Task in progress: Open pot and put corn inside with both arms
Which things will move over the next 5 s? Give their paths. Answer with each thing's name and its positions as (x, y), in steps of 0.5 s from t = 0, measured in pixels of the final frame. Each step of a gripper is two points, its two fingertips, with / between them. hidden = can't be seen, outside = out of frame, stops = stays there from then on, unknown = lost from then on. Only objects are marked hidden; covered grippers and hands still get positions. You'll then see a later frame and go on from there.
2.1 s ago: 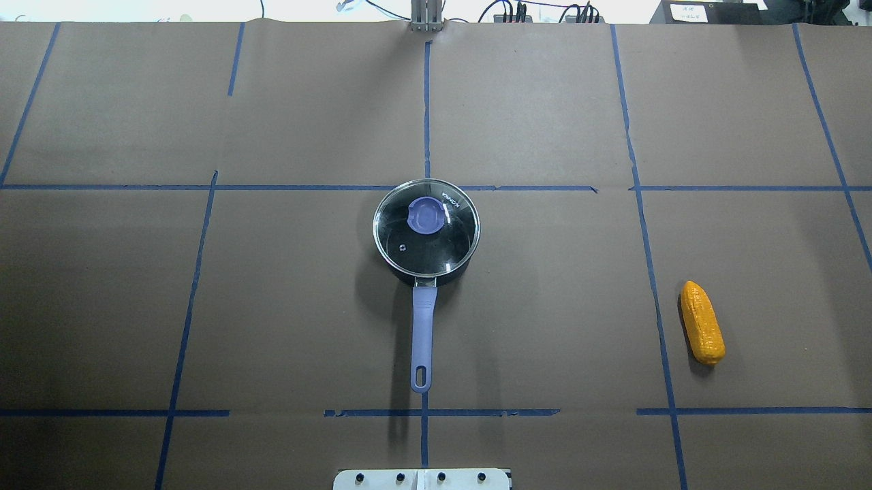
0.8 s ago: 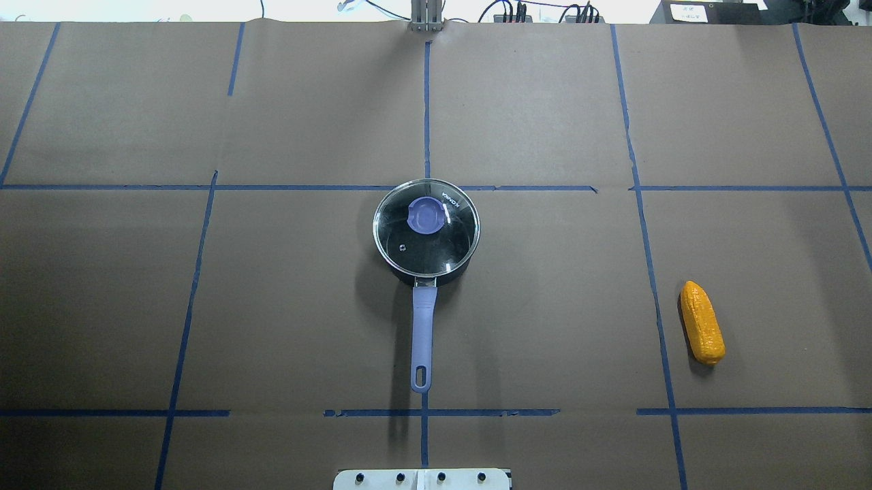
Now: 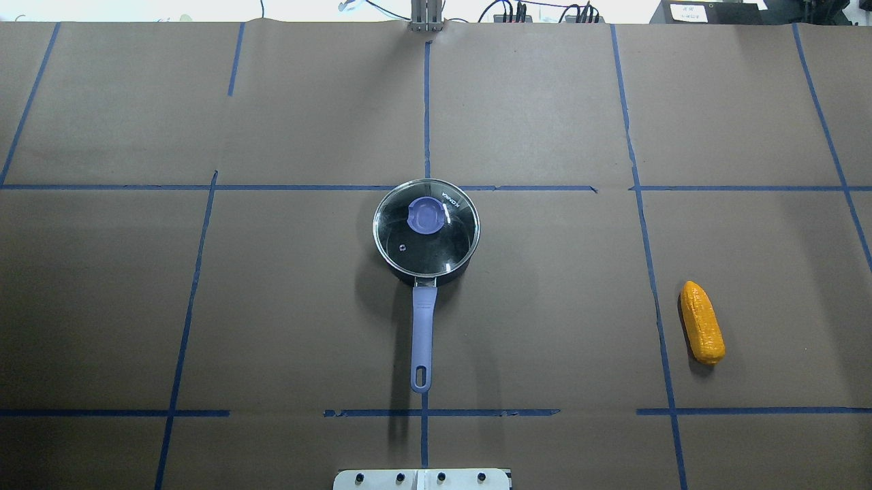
glass lid with purple knob: (426, 227) (426, 227) (426, 227) (426, 227) (426, 227) (427, 227) (428, 227) (429, 227) (428, 225) (409, 220) (358, 221)
robot's left gripper: outside (112, 186)/(181, 182) (231, 190)/(299, 185) (333, 195)/(398, 192) (373, 205)/(433, 202) (396, 207)/(452, 203) (399, 220)/(454, 217) (408, 223)/(449, 220) (409, 219)/(445, 217) (394, 213)/(432, 209) (333, 213)/(371, 209)

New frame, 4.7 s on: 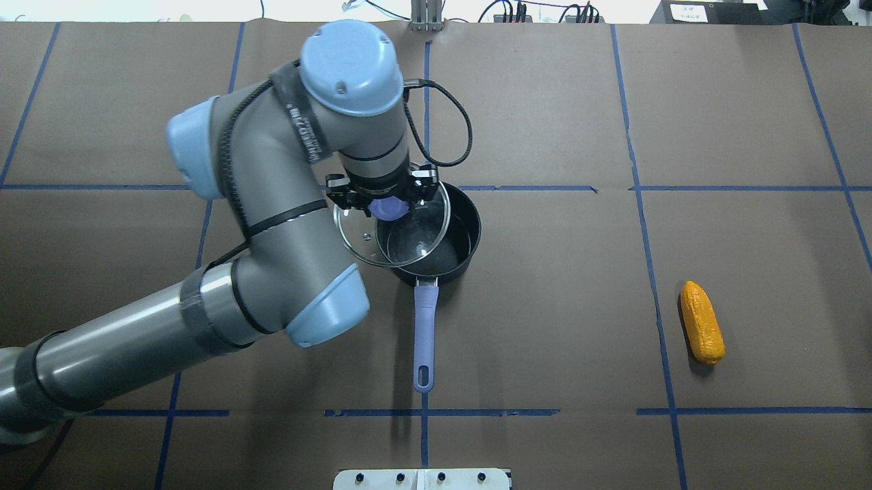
glass lid with purple knob: (392, 218) (332, 223) (290, 229) (291, 239) (293, 250) (291, 256) stops
robot's left gripper: (372, 211)/(410, 207) (304, 215)/(342, 212) (267, 226)/(305, 225) (275, 237)/(309, 235) (272, 251)/(305, 248) (271, 254)/(307, 251) (257, 254)/(309, 249) (231, 237)/(288, 227) (214, 212)/(272, 198) (207, 204)/(266, 188) (206, 204)/(264, 188)
robot's right gripper: outside outside outside (841, 173)/outside (813, 181)/(864, 189) (808, 183)/(859, 190) (766, 198)/(816, 205) (704, 243)/(752, 250) (682, 291)/(730, 294) (680, 317)/(727, 317) (687, 322)/(718, 322)

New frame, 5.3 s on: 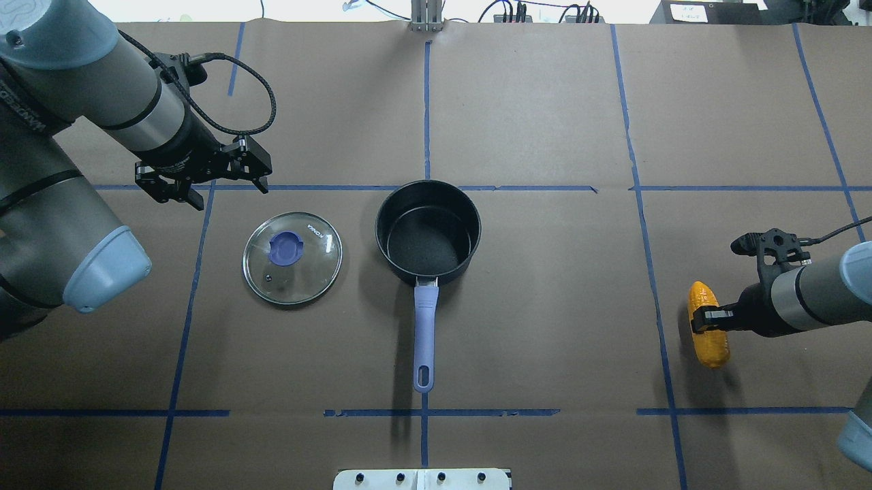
yellow corn cob: (708, 325) (690, 306) (600, 249) (544, 243) (489, 238) (433, 232) (431, 216) (431, 230) stops
robot's left gripper: (206, 204)/(264, 188) (191, 197)/(250, 181) (116, 173)/(176, 170) (21, 150)/(81, 159) outside/(2, 141) outside outside outside outside outside outside
robot's right gripper: (695, 323)/(715, 323) (676, 295)/(696, 296) (588, 250)/(611, 251) (495, 229)/(519, 232) (433, 217)/(456, 220) (419, 216)/(446, 219) (404, 209)/(459, 216) (466, 166)/(523, 177) (575, 131)/(632, 136) (696, 118)/(751, 116) (842, 151)/outside

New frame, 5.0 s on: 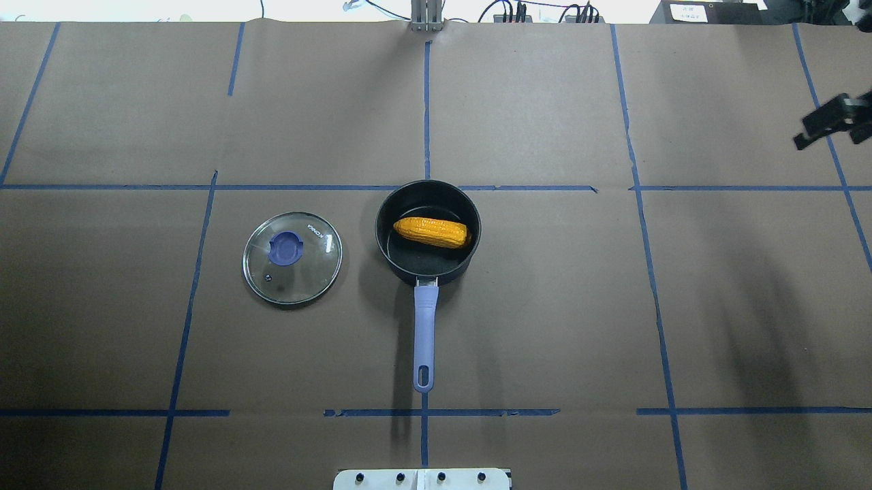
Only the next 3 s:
robot's right gripper: (840, 151)/outside outside outside outside stops

